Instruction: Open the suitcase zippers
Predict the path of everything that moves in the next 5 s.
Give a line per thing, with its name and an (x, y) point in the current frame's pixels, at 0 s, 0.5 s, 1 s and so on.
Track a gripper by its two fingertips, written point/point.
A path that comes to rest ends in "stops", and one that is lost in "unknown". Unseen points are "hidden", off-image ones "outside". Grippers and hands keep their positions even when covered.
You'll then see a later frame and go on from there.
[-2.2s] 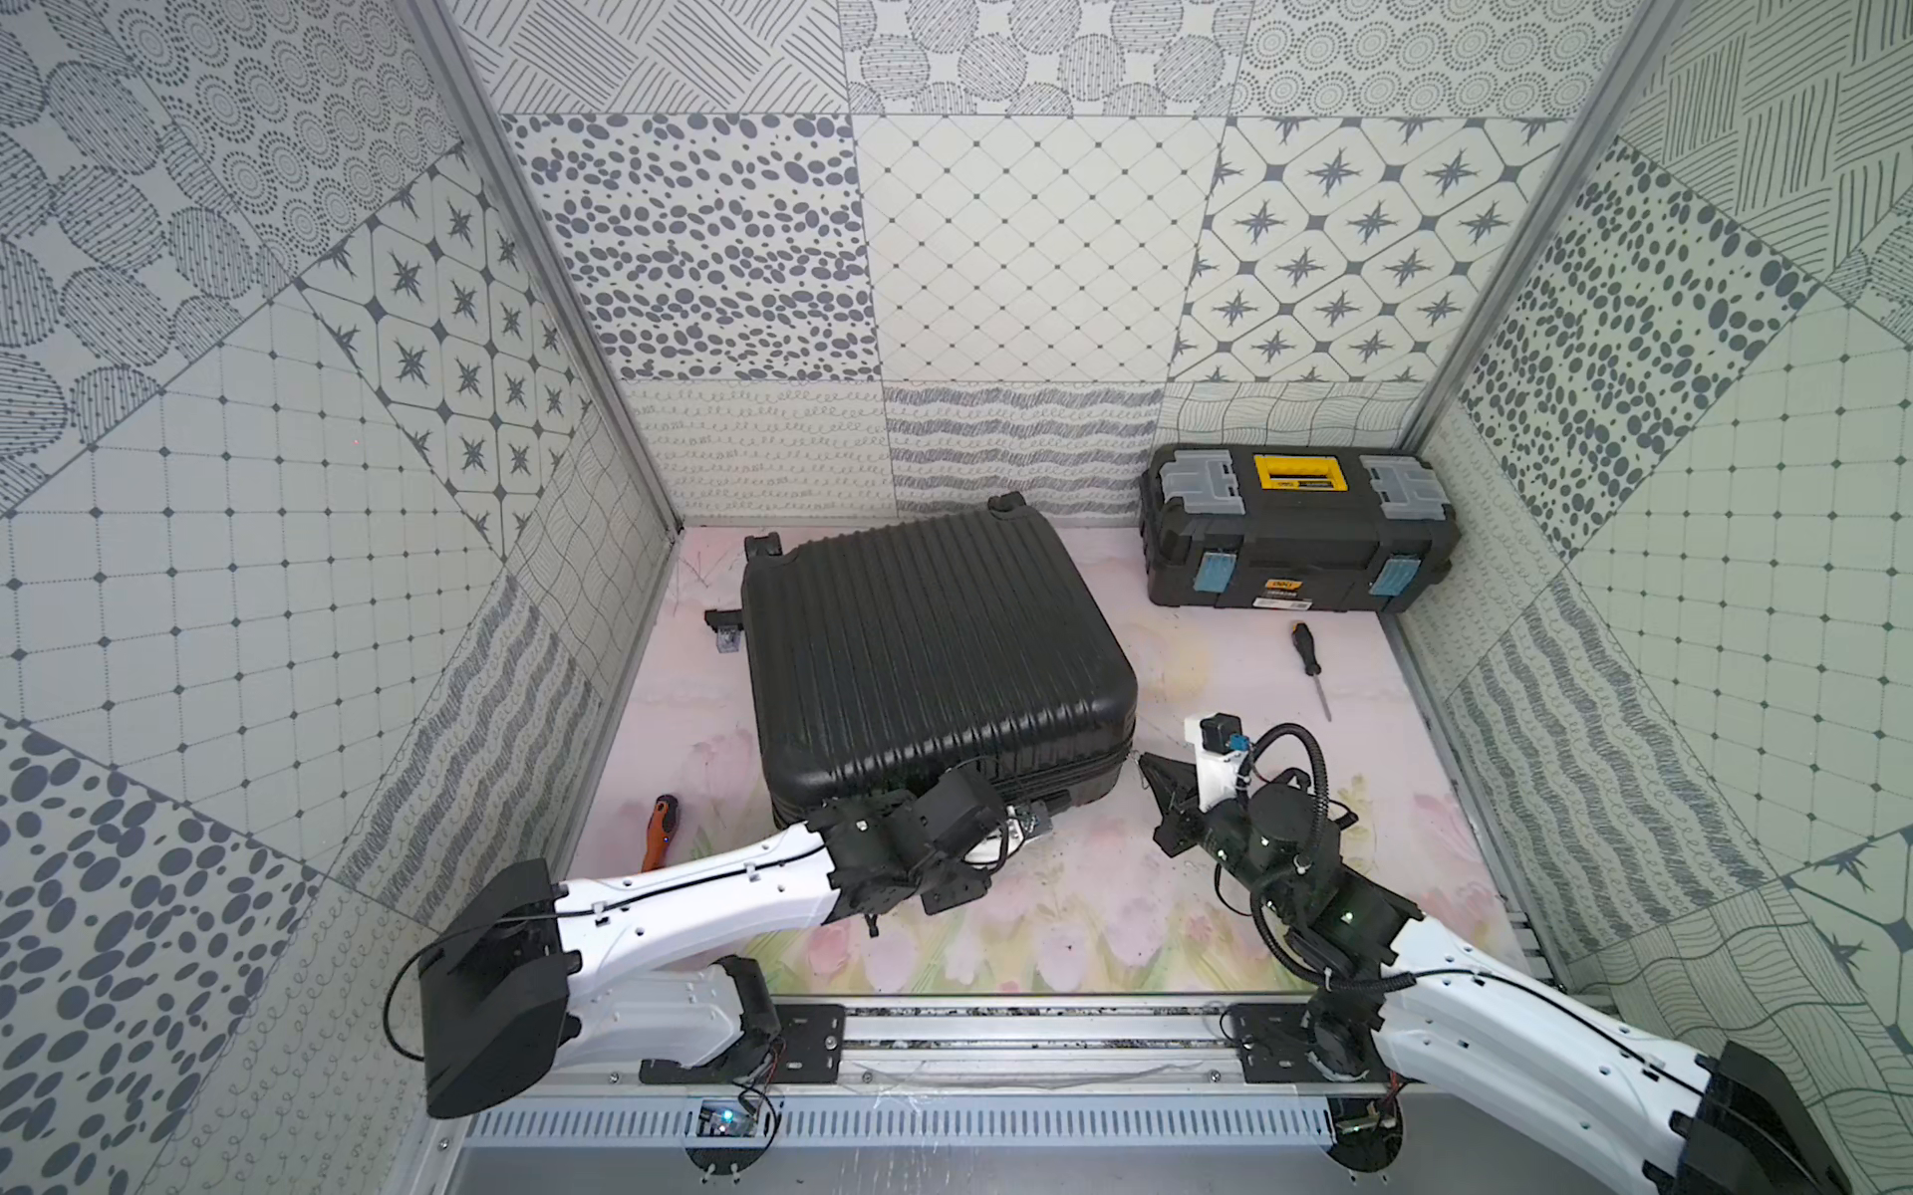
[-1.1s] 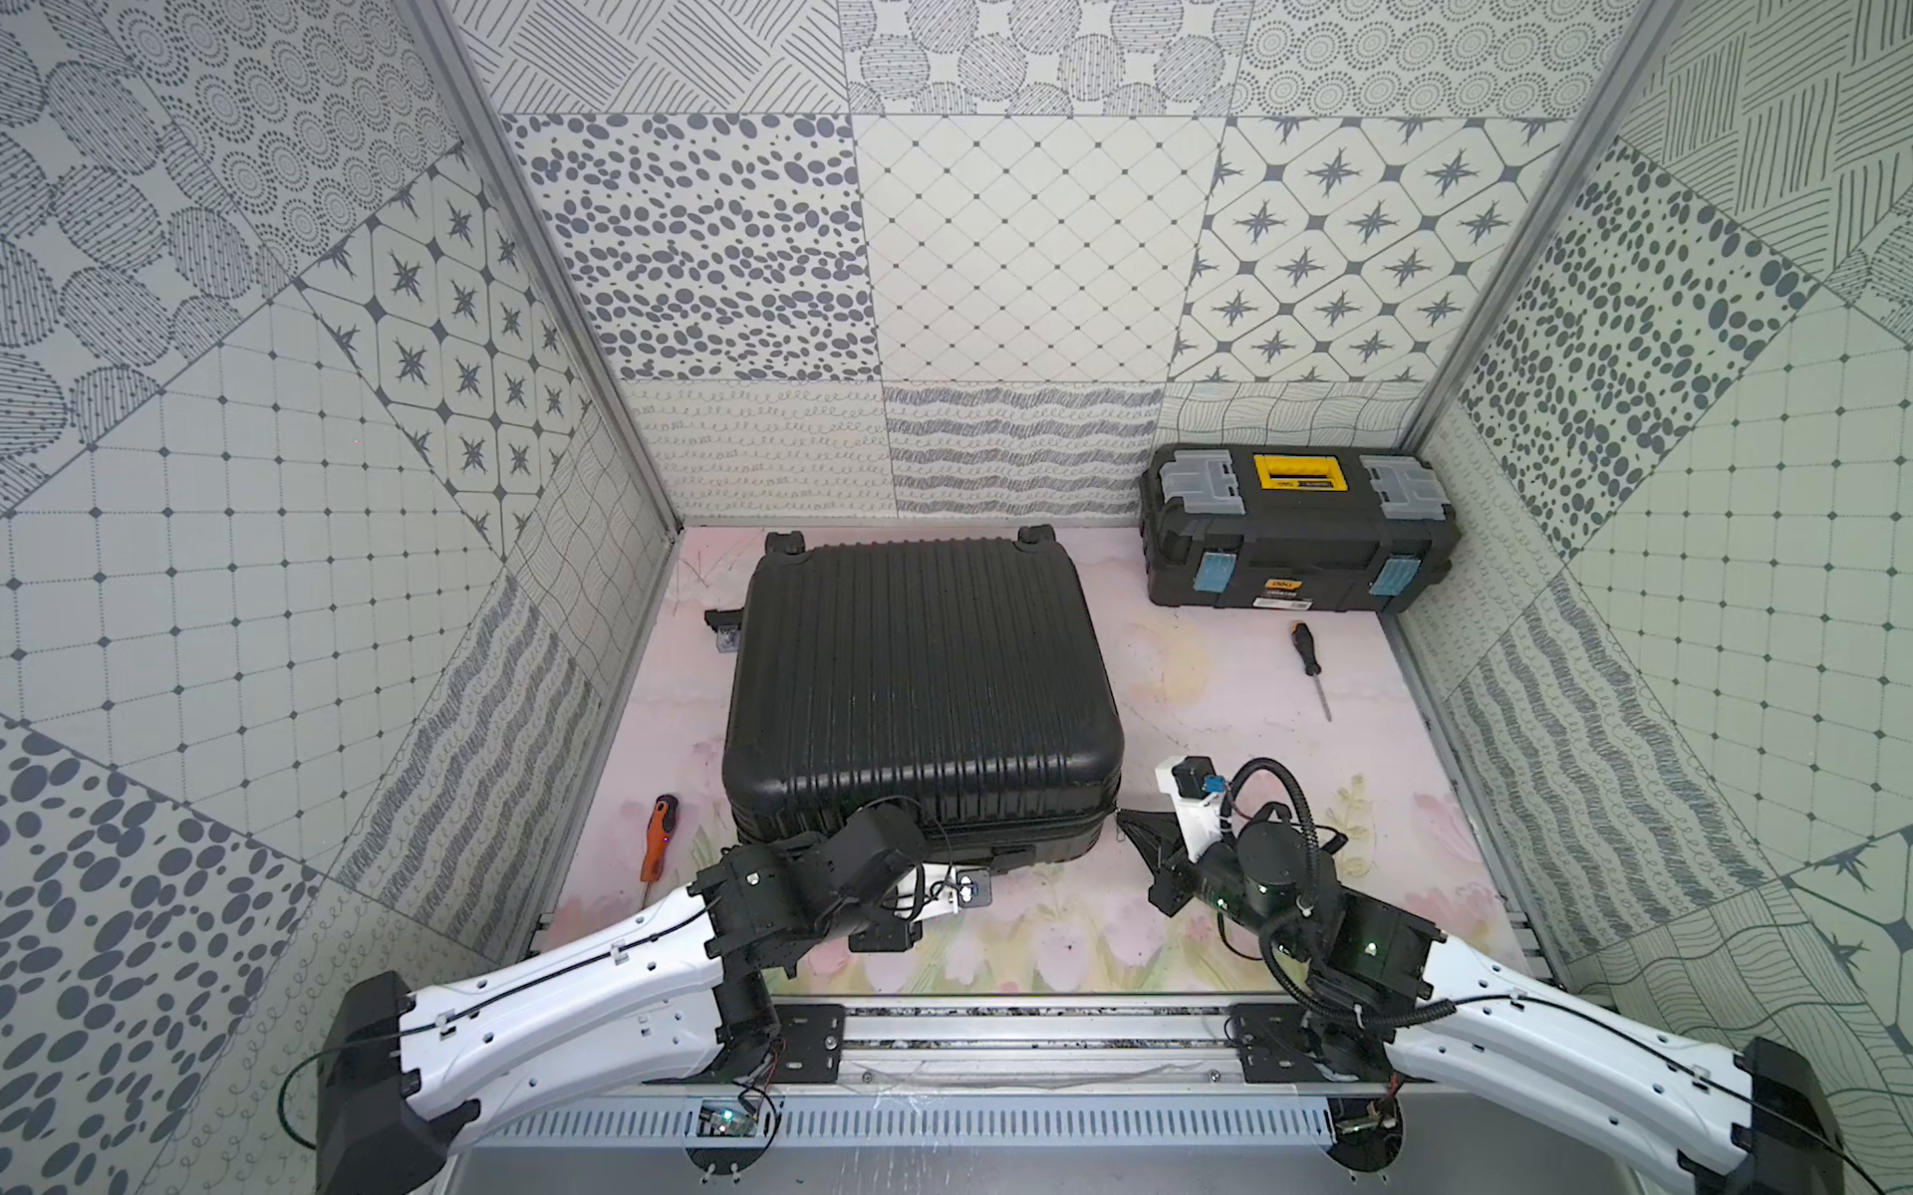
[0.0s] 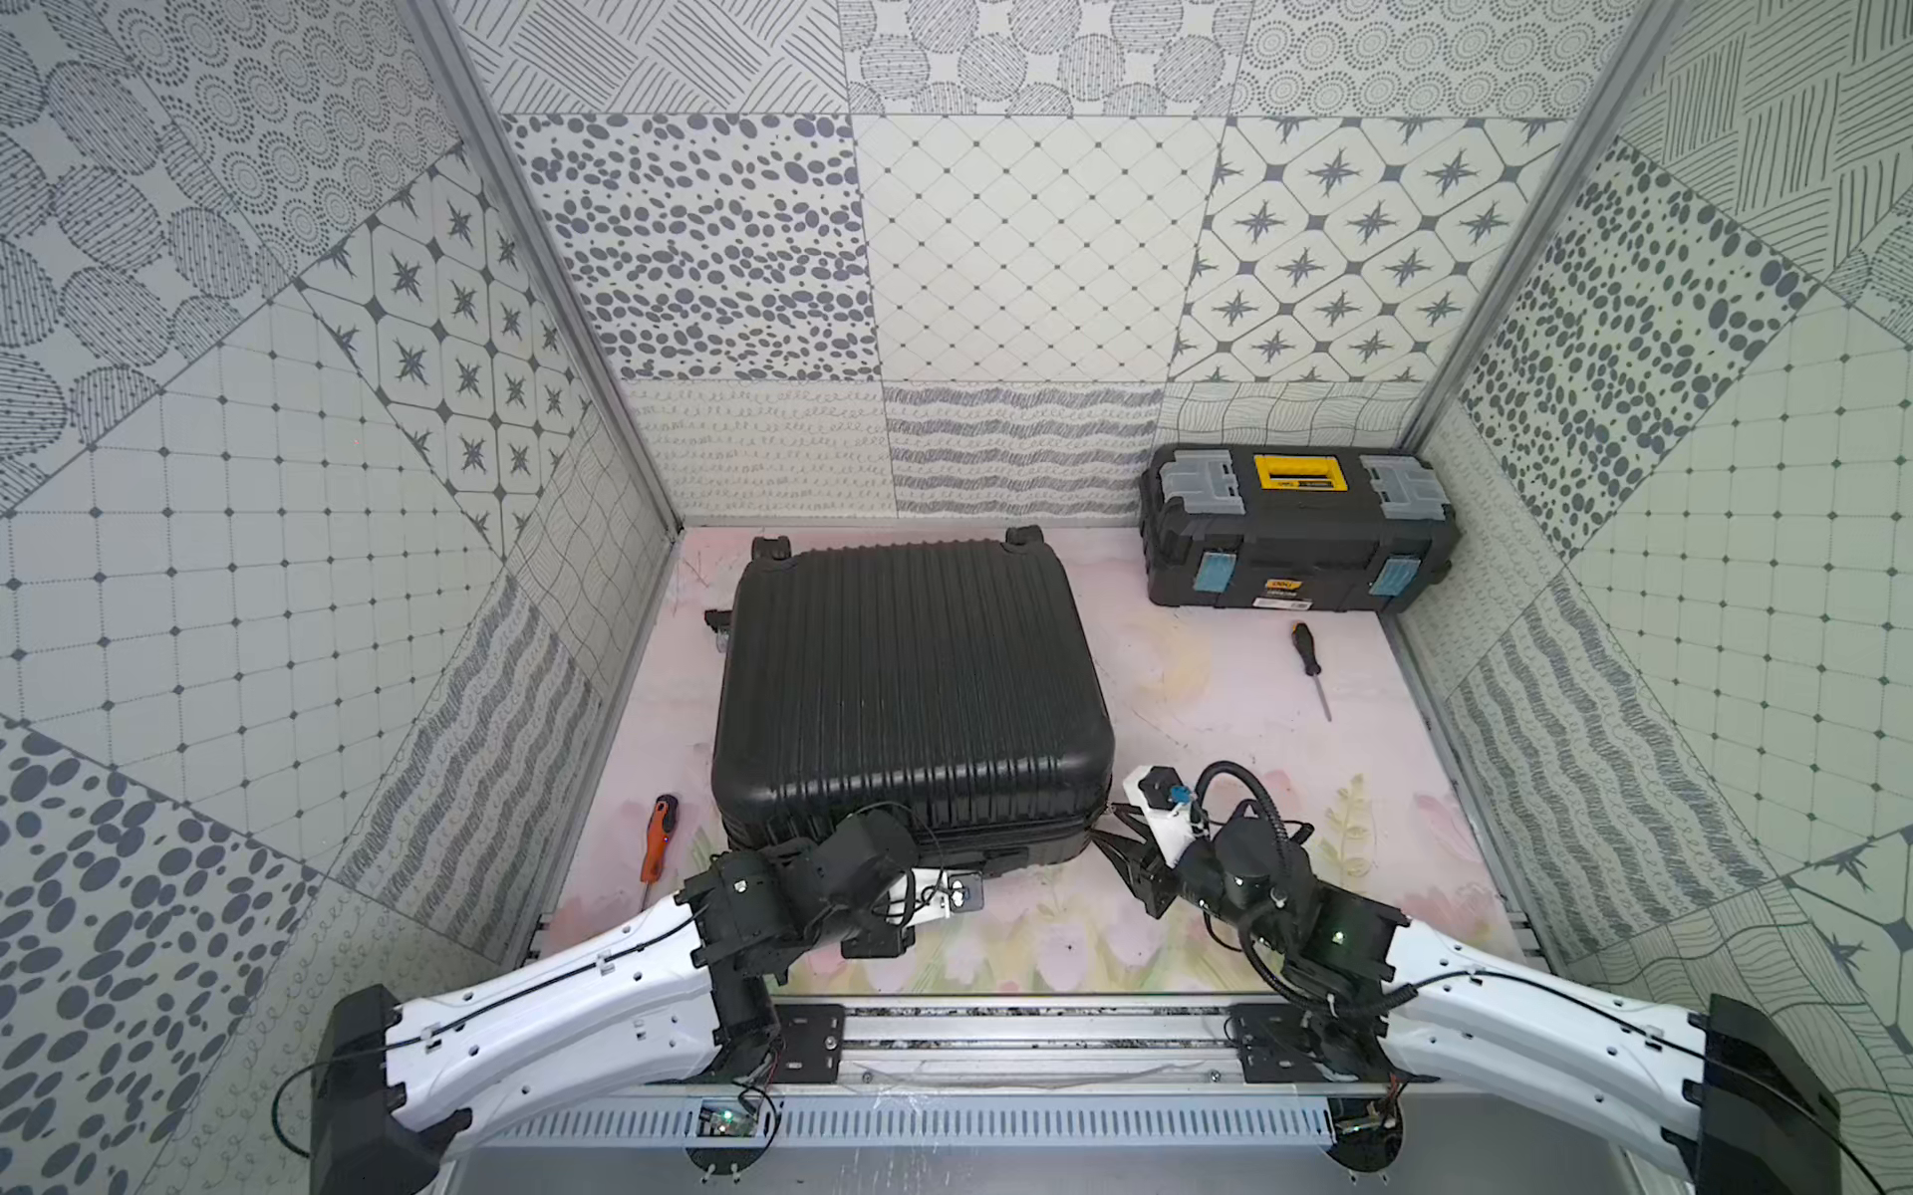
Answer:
black hard-shell suitcase: (912, 708) (909, 711) (920, 714) (921, 717) (927, 726) (955, 746) (974, 747) (984, 741) stops
robot's left gripper: (922, 882)/(922, 888) (919, 884)/(919, 889) (925, 885)/(925, 891) (929, 889)/(929, 895) (933, 909)/(932, 914) (936, 937)/(934, 945) (926, 919)/(909, 948) (961, 915)/(942, 958) (988, 919)/(987, 922) (933, 909)/(932, 911) (921, 904)/(916, 919)
robot's right gripper: (1089, 834)/(1110, 811) (1097, 826)/(1099, 824) (1118, 820)/(1119, 818) (1123, 797)/(1125, 797) (1114, 752)/(1115, 752) (1126, 695)/(1127, 695) (1159, 737)/(1161, 737) stops

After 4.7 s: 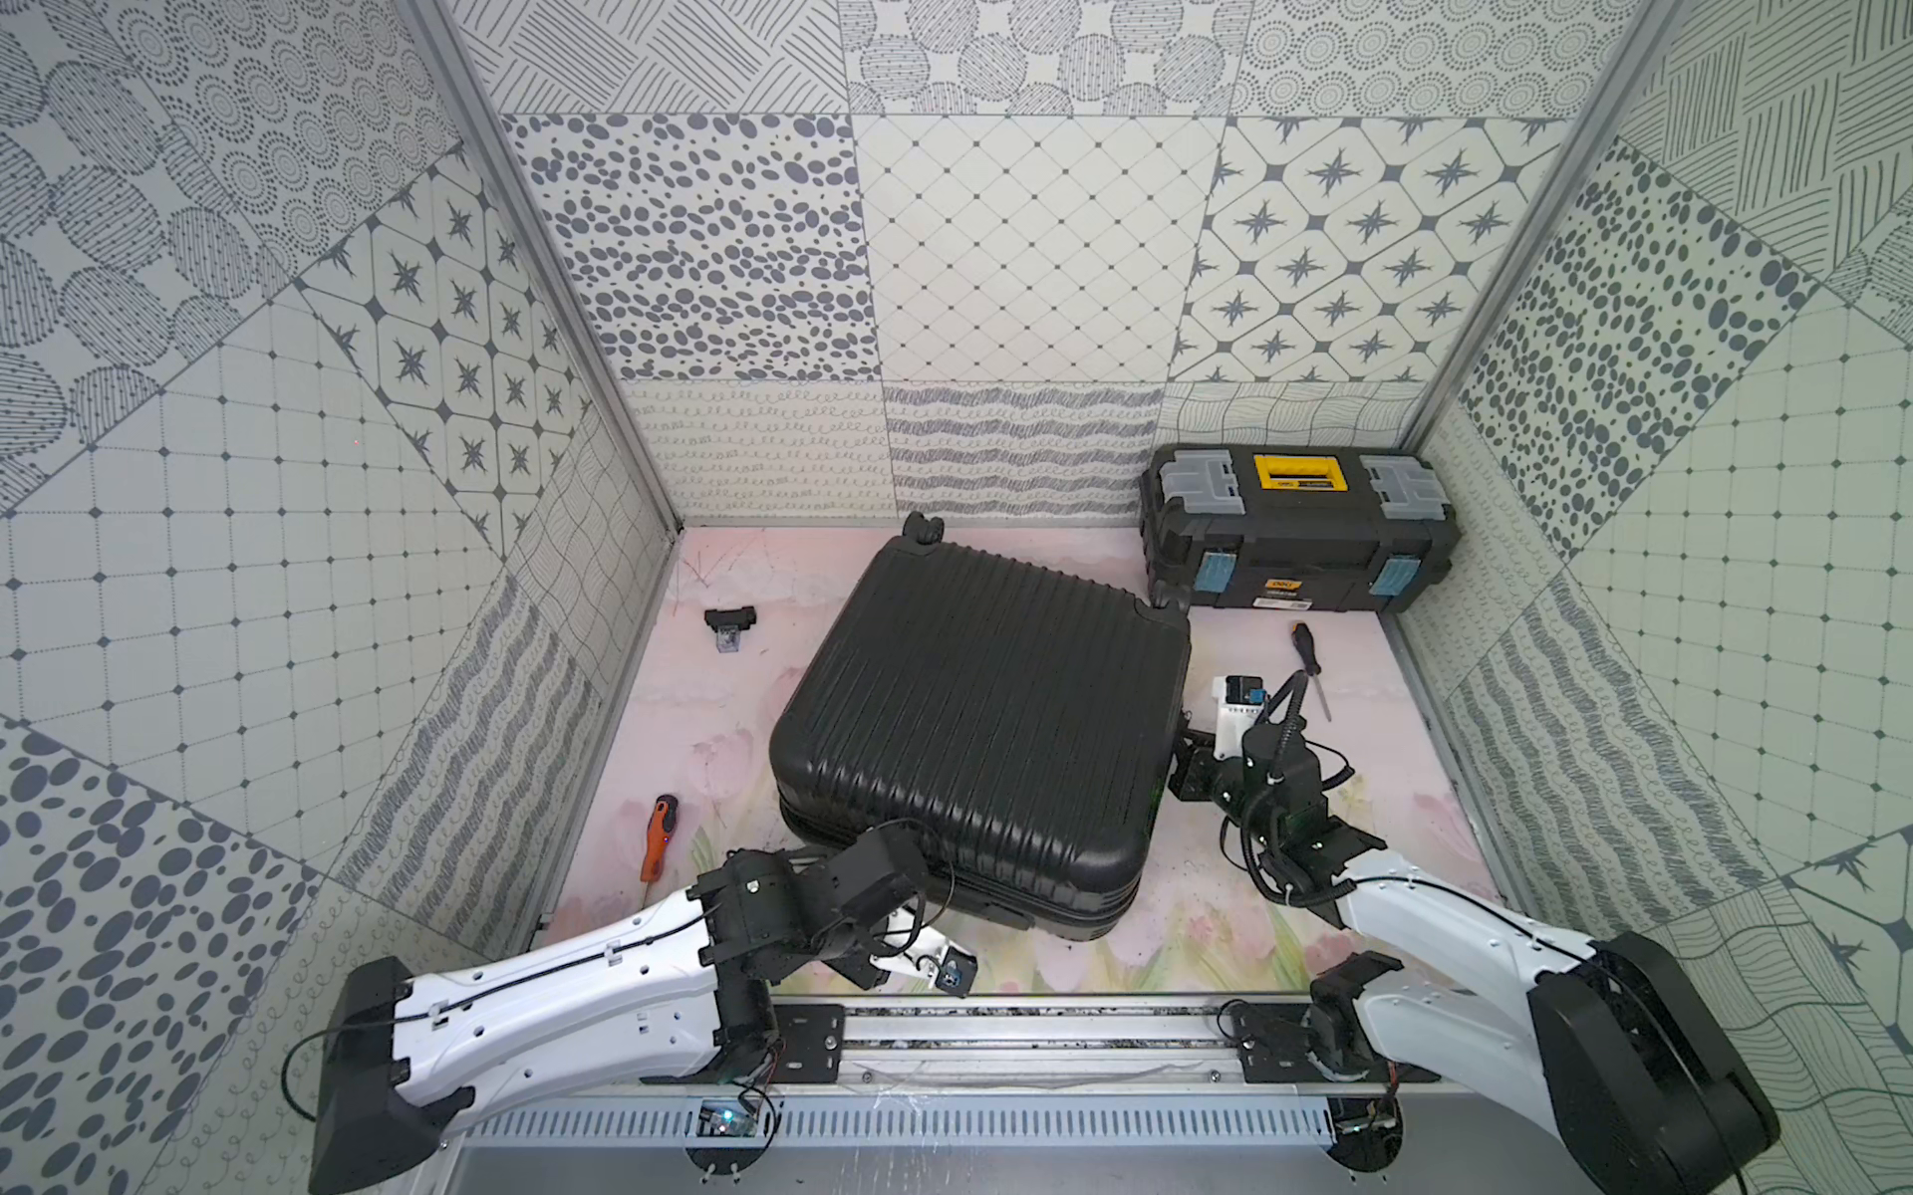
robot's left gripper: (912, 916)/(911, 917) (941, 893)/(935, 912) (973, 907)/(968, 924) (978, 909)/(977, 913) (950, 911)/(949, 915) (947, 903)/(946, 907) (930, 916)/(929, 920) (1037, 892)/(1037, 904) (1084, 846)/(1099, 894) (842, 714)/(884, 718) (756, 799)/(789, 773)
robot's right gripper: (1173, 731)/(1175, 732) (1170, 739)/(1172, 739) (1169, 739)/(1170, 739) (1169, 738)/(1171, 738) (1178, 725)/(1179, 725) (1168, 682)/(1169, 682) (1165, 628)/(1183, 631) (1186, 642)/(1208, 647) (1198, 639)/(1227, 647) (1232, 752)/(1233, 753) (1204, 780)/(1205, 781)

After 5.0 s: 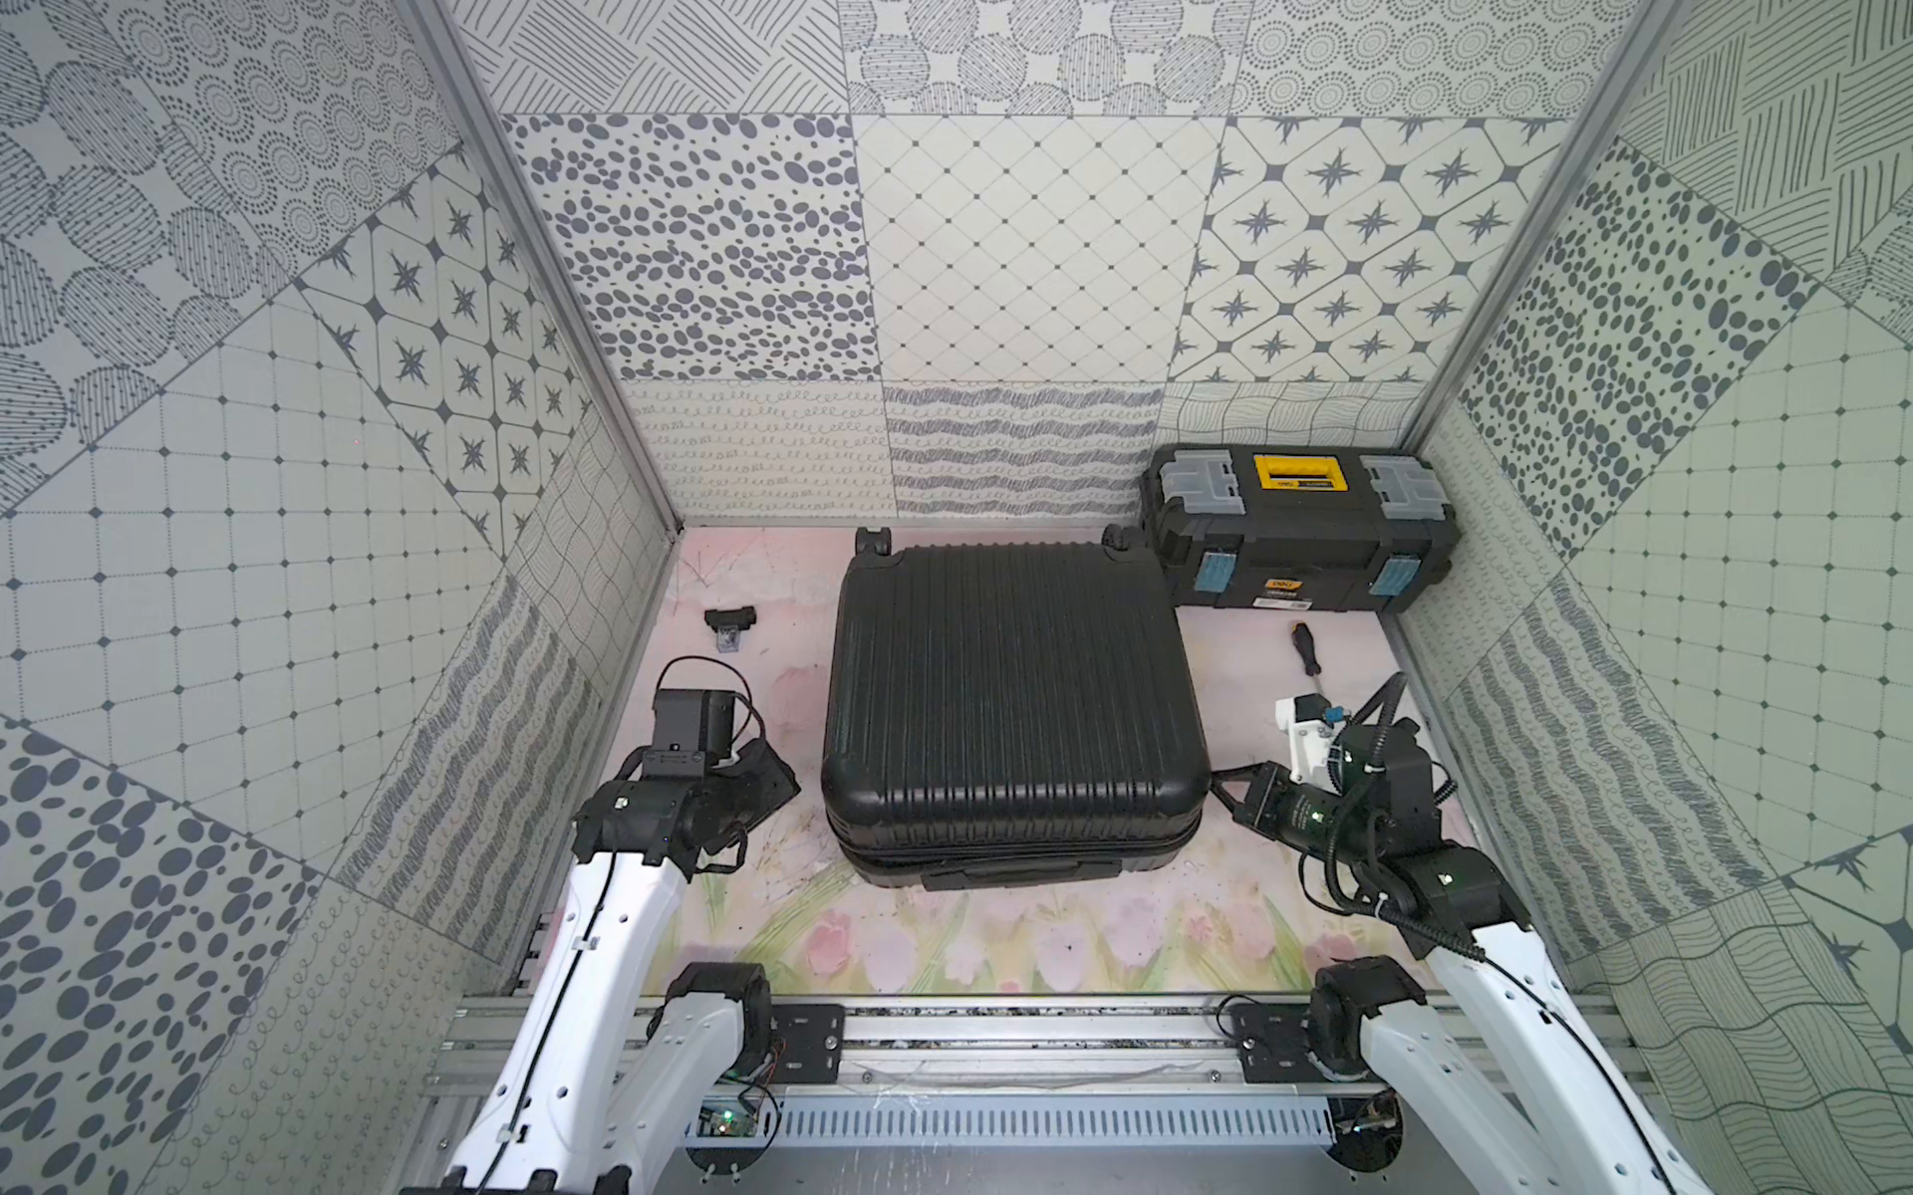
black hard-shell suitcase: (1013, 708) (986, 705) (986, 696) (995, 678) (999, 668) (986, 653) (953, 630) (968, 571) (976, 547) (985, 523) (989, 508)
robot's left gripper: (756, 799)/(789, 773) (797, 848)/(809, 830) (816, 799)/(818, 794) (824, 745)/(825, 744) (841, 671)/(843, 668) (850, 646)/(852, 642) (863, 558)/(866, 554) (926, 393)/(947, 380) (921, 463)/(959, 451) (853, 566)/(924, 563) (762, 653)/(843, 648)
robot's right gripper: (1204, 780)/(1205, 781) (1170, 792)/(1170, 793) (1167, 790)/(1168, 790) (1164, 792)/(1165, 792) (1214, 774)/(1215, 774) (1170, 579)/(1171, 580) (1181, 553)/(1183, 554) (1126, 724)/(1127, 723) (1020, 873)/(1026, 868) (1047, 772)/(1056, 770) (1080, 712)/(1147, 696)

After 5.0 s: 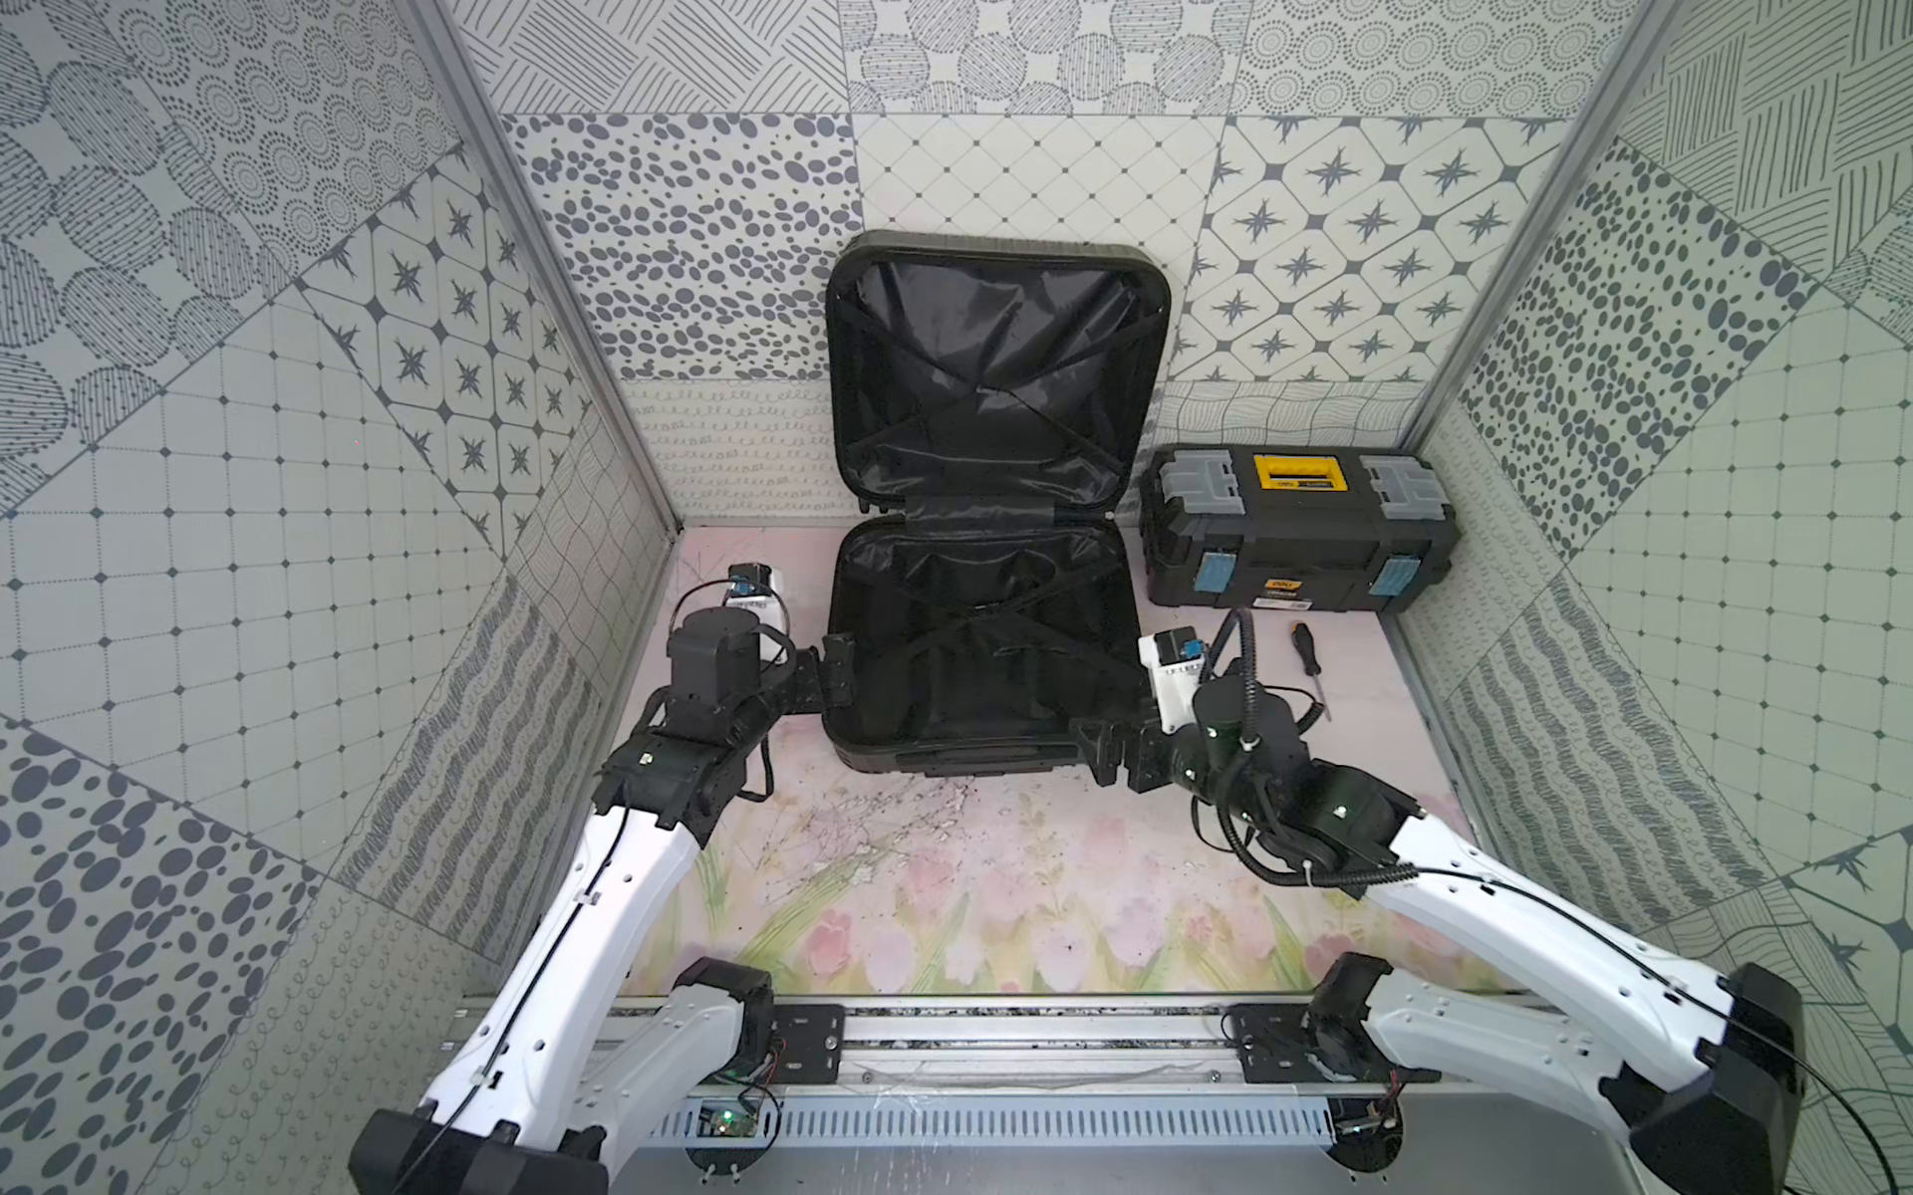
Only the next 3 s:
robot's left gripper: (768, 645)/(849, 640) (709, 756)/(786, 745) (714, 766)/(785, 747) (719, 709)/(791, 697) (728, 713)/(798, 703) (753, 690)/(822, 686) (750, 690)/(820, 688)
robot's right gripper: (1073, 721)/(1139, 705) (1149, 693)/(1227, 677) (1256, 662)/(1337, 676) (1246, 697)/(1320, 708) (1226, 674)/(1296, 679) stops

